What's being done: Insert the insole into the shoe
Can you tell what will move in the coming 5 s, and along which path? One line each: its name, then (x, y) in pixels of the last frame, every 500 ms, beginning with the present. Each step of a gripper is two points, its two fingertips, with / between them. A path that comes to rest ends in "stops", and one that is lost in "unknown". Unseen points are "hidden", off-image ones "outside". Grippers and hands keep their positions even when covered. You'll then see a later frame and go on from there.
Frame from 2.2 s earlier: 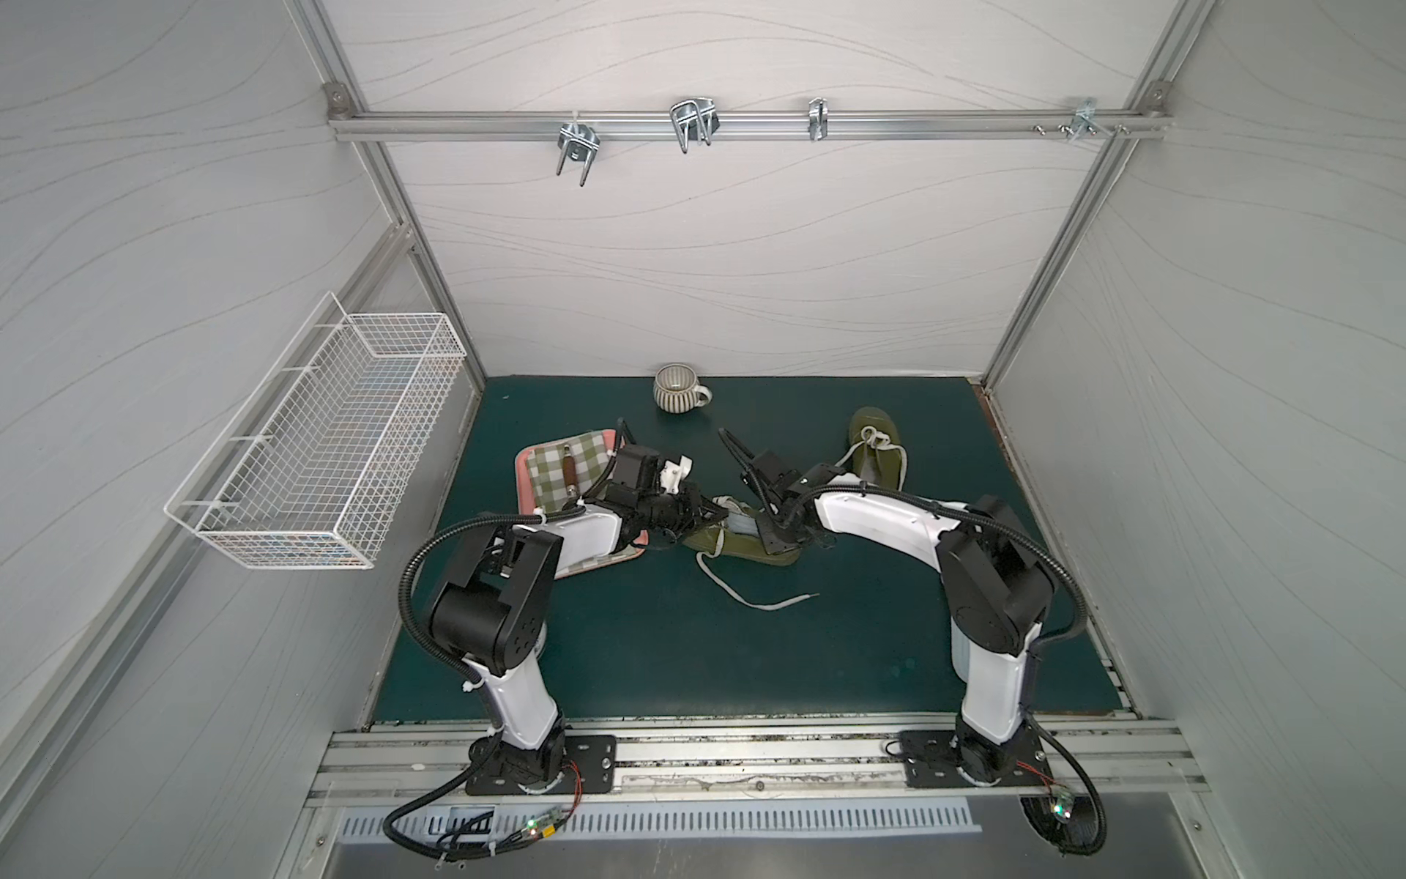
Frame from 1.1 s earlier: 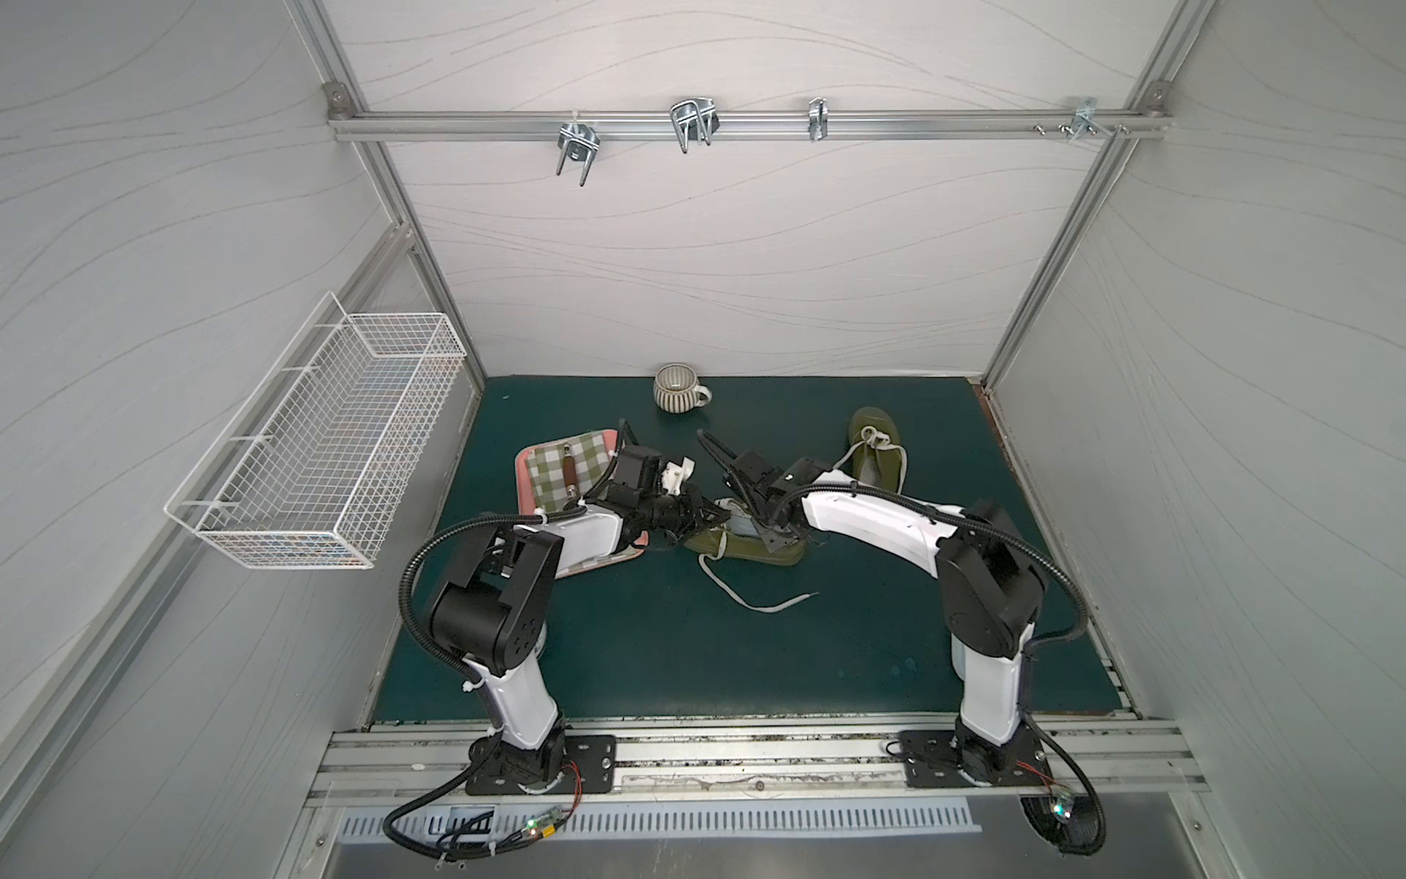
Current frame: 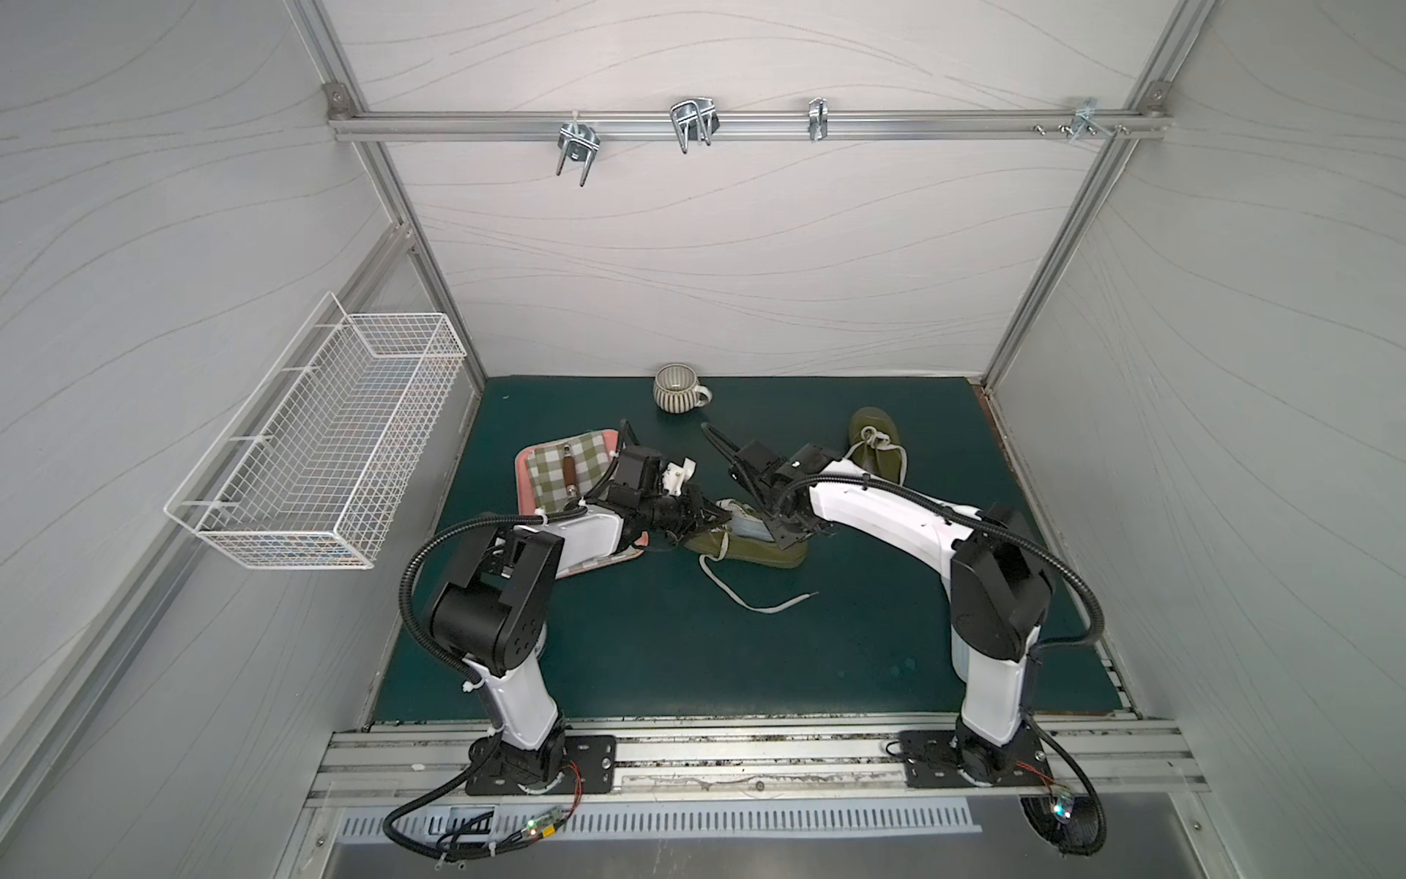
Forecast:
right gripper: (773, 534)/(784, 543) (780, 541)/(791, 549) (776, 566)/(787, 575) (762, 560)/(773, 567) (754, 554)/(764, 562) (746, 547)/(755, 556) (739, 549)/(748, 558) (736, 552)/(745, 561) (736, 553)/(745, 562) (746, 554)/(756, 563) (797, 547)/(814, 554)

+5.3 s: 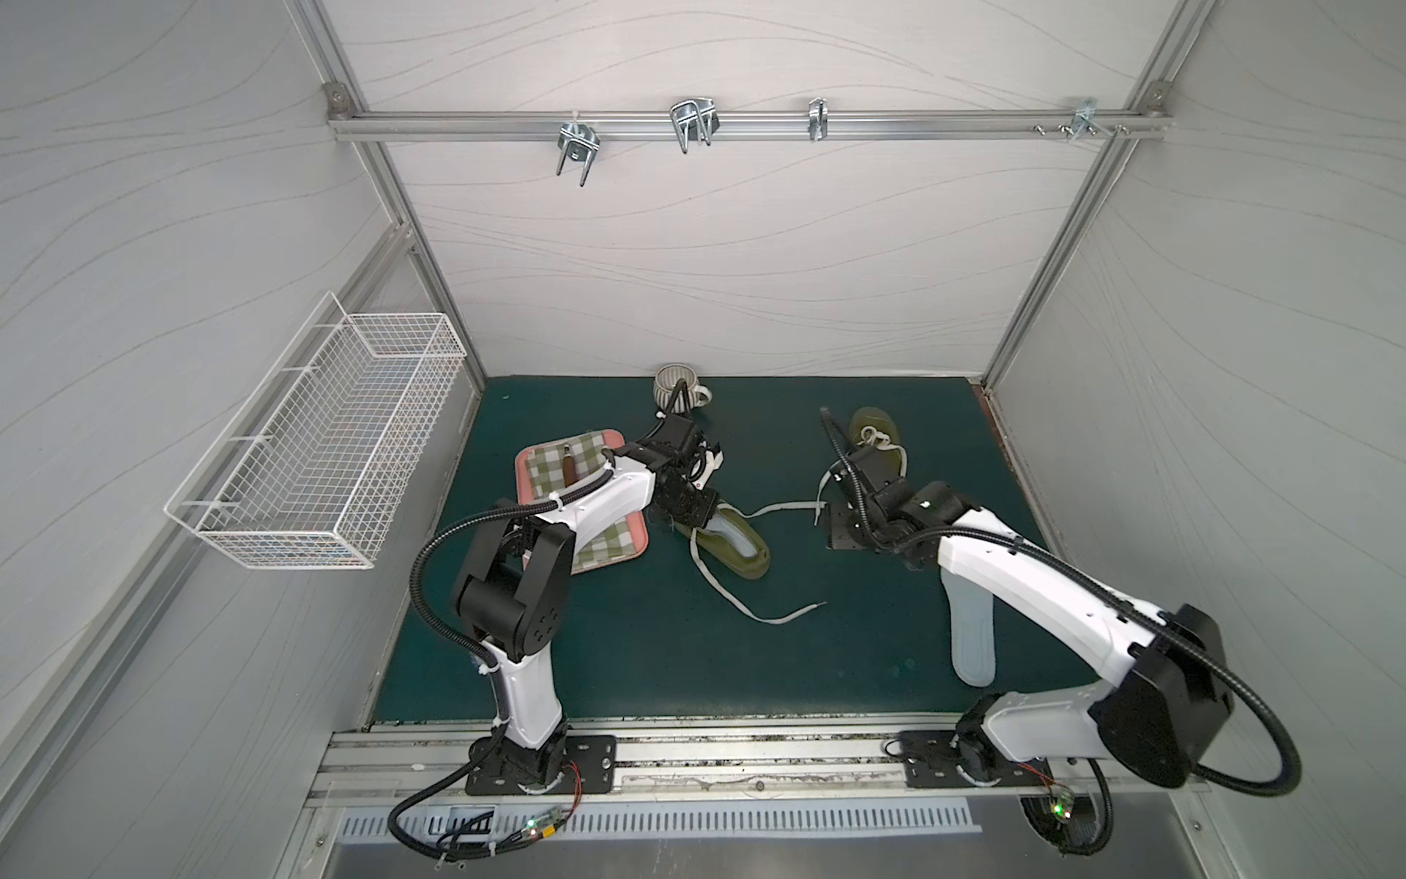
olive green shoe with white laces: (721, 530) (721, 521) (725, 501) (729, 484) stops
light blue insole: (725, 527) (725, 516) (727, 496) (729, 483) stops
light blue insole: (969, 617) (969, 617) (969, 617) (969, 617) (969, 617) (971, 615) (956, 610) (949, 607) (939, 597) (921, 580) (894, 557)
left gripper: (703, 523)/(707, 514) (707, 503)/(714, 497) (714, 480)/(722, 474) (717, 467)/(728, 461) (712, 470)/(726, 456) (703, 481)/(718, 455) (702, 491)/(717, 462) (706, 498)/(721, 470) (708, 509)/(723, 482) (709, 522)/(724, 495) (713, 530)/(727, 505)
right gripper: (828, 543)/(848, 549) (896, 554)/(916, 565) (916, 545)/(932, 559) (939, 545)/(956, 560) (952, 556)/(970, 571) (953, 578)/(973, 593) (949, 567)/(964, 580) (944, 575)/(957, 583) (937, 578)/(949, 585) (929, 568)/(937, 575) (911, 550)/(915, 557)

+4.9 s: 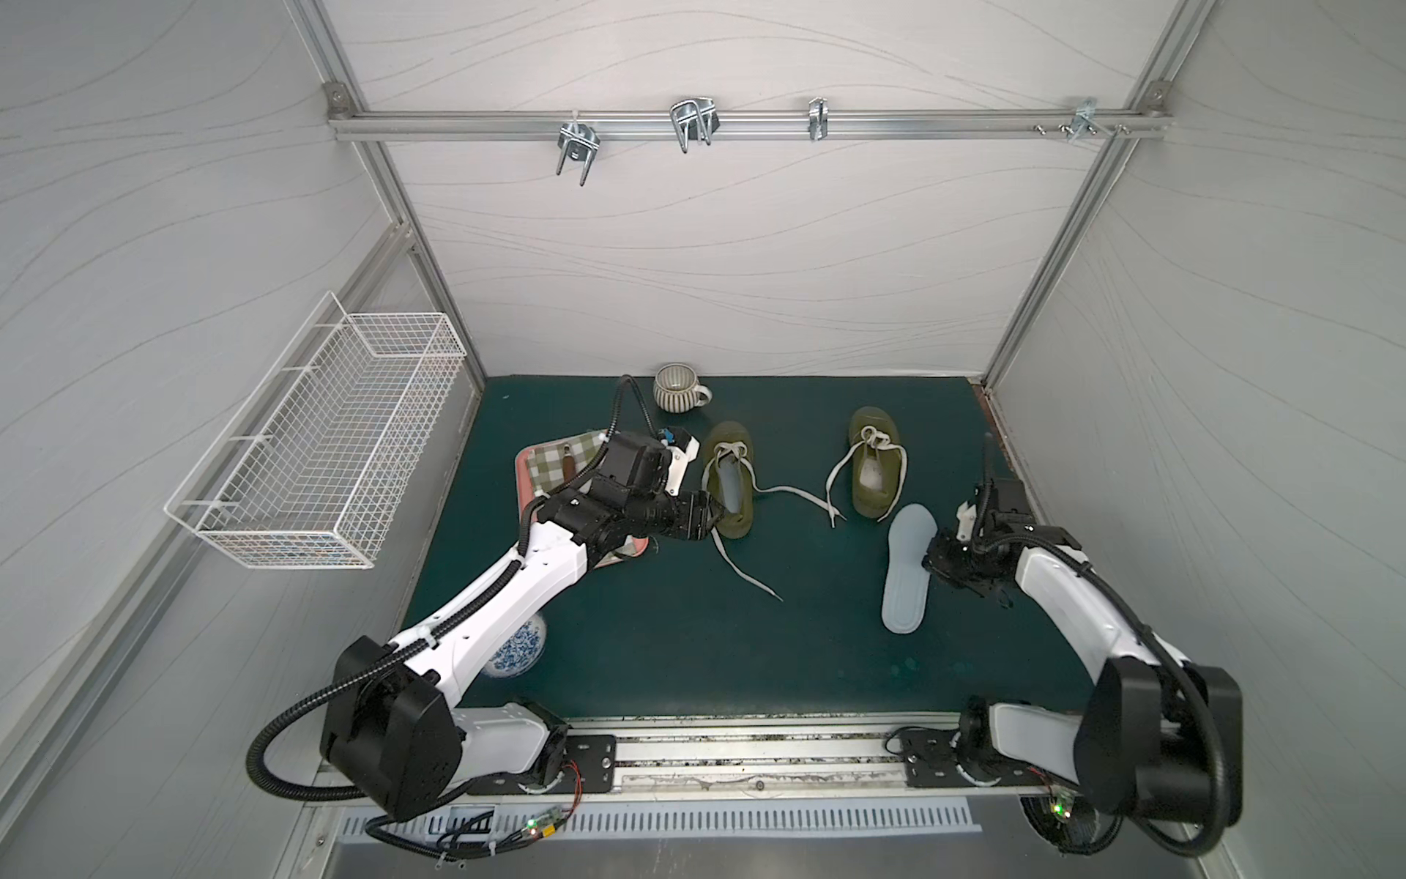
light blue insole: (907, 567) (841, 519) (773, 525) (740, 516) (712, 503) (706, 514) (712, 514) (712, 514) (721, 513) (780, 504) (914, 481)
left gripper: (710, 532)/(725, 505) (725, 525)/(734, 503) (727, 519)/(738, 499) (727, 516)/(734, 503) (696, 508)/(701, 499) (693, 518)/(695, 510) (696, 516)/(699, 510) (696, 521)/(700, 510) (692, 529)/(703, 511) (705, 519)/(716, 498) (761, 489)/(775, 468)
right gripper: (923, 560)/(927, 567) (863, 510)/(868, 516) (791, 510)/(795, 516) (758, 499)/(764, 510) (738, 514)/(756, 534) (709, 527)/(736, 553) (703, 527)/(725, 549) (710, 531)/(727, 549) (725, 526)/(733, 538) (781, 513)/(787, 524) (906, 493)/(910, 502)

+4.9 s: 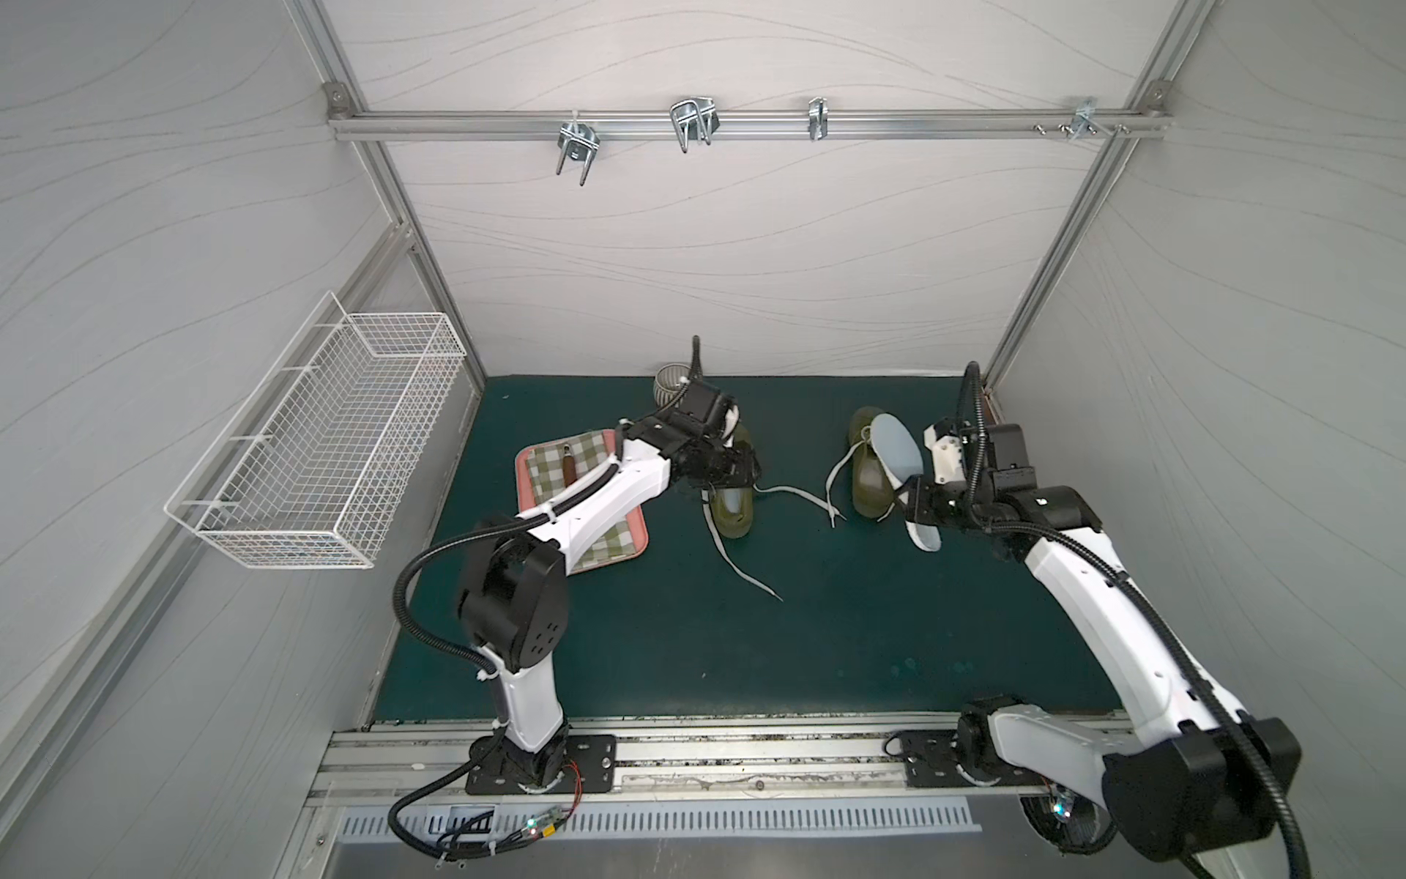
olive green shoe with white laces: (874, 464) (874, 464) (874, 464) (874, 464) (845, 478) (821, 495) (821, 507) stops
light blue insole: (905, 479) (947, 488) (953, 494) (951, 494) (940, 504) (925, 512) stops
left gripper: (747, 488)/(760, 468) (817, 492)/(833, 468) (852, 486)/(866, 464) (857, 481)/(863, 472) (832, 497)/(838, 488) (814, 519)/(820, 510) (817, 527)/(826, 520) (830, 510)/(850, 505) (833, 534)/(855, 523) stops
right gripper: (899, 492)/(903, 501) (936, 497)/(940, 505) (942, 501)/(947, 510) (940, 501)/(945, 510) (929, 512)/(934, 521) (914, 520)/(919, 529) stops

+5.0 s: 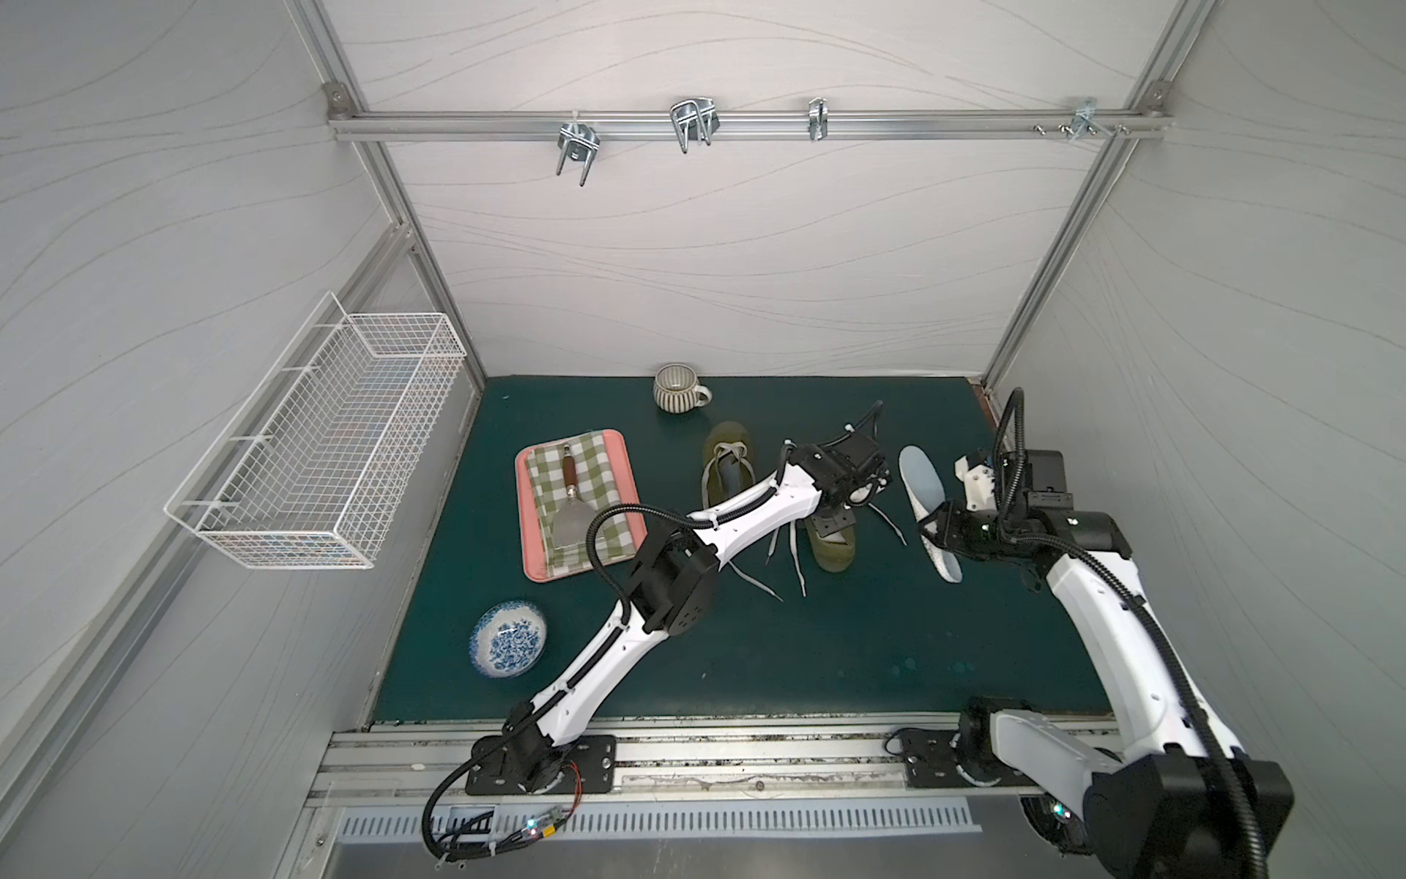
light blue insole: (929, 512) (935, 511) (938, 511) (932, 511) (916, 516) (892, 538) (874, 549) (884, 535) stops
left gripper: (824, 527)/(846, 519) (822, 518)/(840, 511) (819, 508)/(832, 503) (811, 504)/(821, 500) (789, 483)/(797, 479) (800, 492)/(806, 486) stops
right gripper: (918, 521)/(923, 530) (924, 519)/(929, 528) (927, 520)/(931, 529) (921, 521)/(925, 530) (907, 530)/(912, 538) (887, 549)/(894, 558) (872, 560)/(879, 567) (871, 548)/(877, 554) stops

